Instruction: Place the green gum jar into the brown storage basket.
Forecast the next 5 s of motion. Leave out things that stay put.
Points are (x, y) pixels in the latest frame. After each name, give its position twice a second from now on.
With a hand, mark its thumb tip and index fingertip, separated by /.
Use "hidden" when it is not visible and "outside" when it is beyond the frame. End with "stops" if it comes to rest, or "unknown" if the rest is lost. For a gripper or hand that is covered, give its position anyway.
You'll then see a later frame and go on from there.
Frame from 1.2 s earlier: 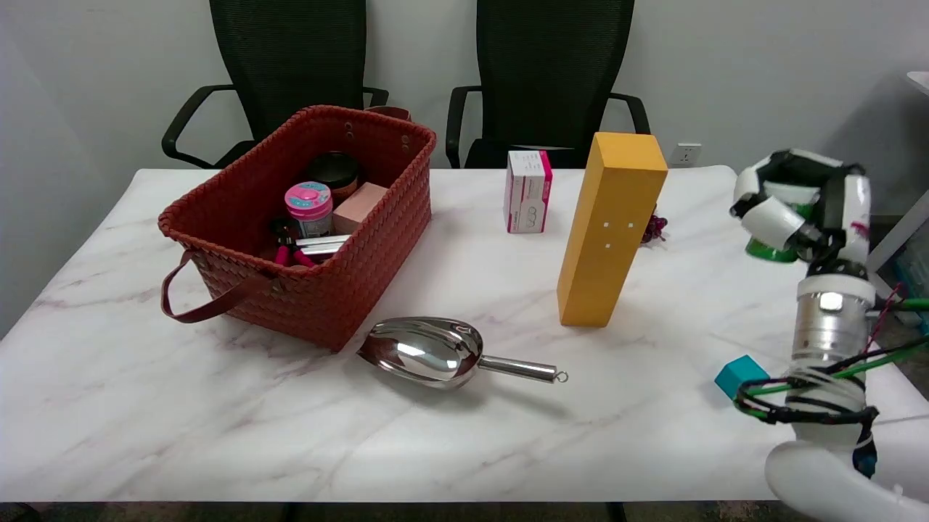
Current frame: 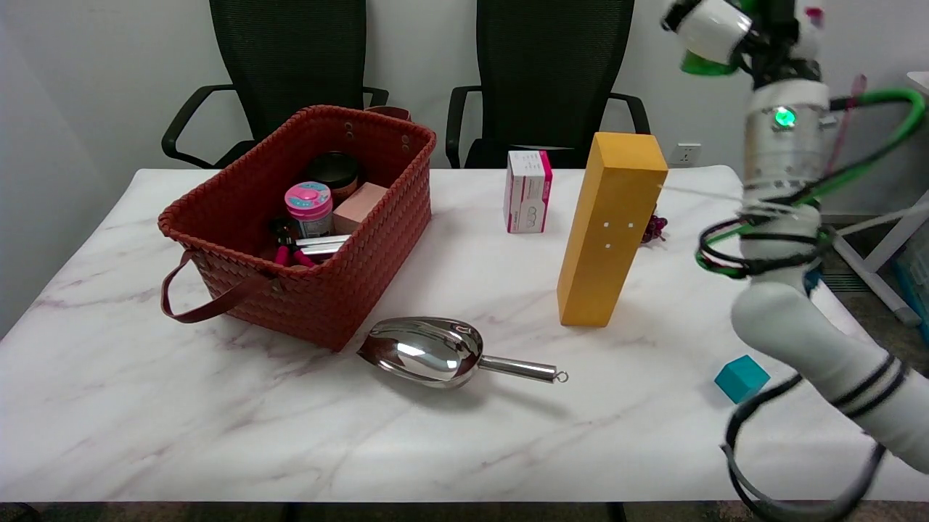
green gum jar: (717, 33) (611, 12) (548, 7) (496, 6) (438, 32) (368, 71) (313, 119) (290, 149) hidden hidden hidden
five-fingered robot hand: (666, 23)/(694, 0) outside outside (430, 1)/(453, 0) (372, 15)/(392, 0) (304, 40)/(326, 20) (253, 98)/(273, 71) (233, 144)/(258, 106) (229, 166)/(272, 96) (225, 188)/(285, 86) (247, 191)/(316, 73)

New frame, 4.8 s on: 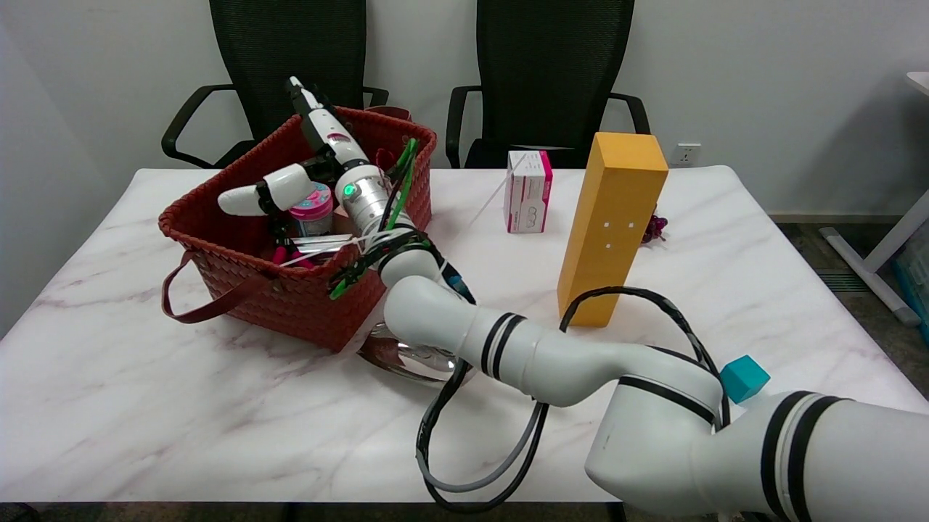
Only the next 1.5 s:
five-fingered robot hand: (222, 202)/(293, 80) (284, 176)/(350, 62) (346, 151)/(406, 45) (408, 126)/(463, 28)

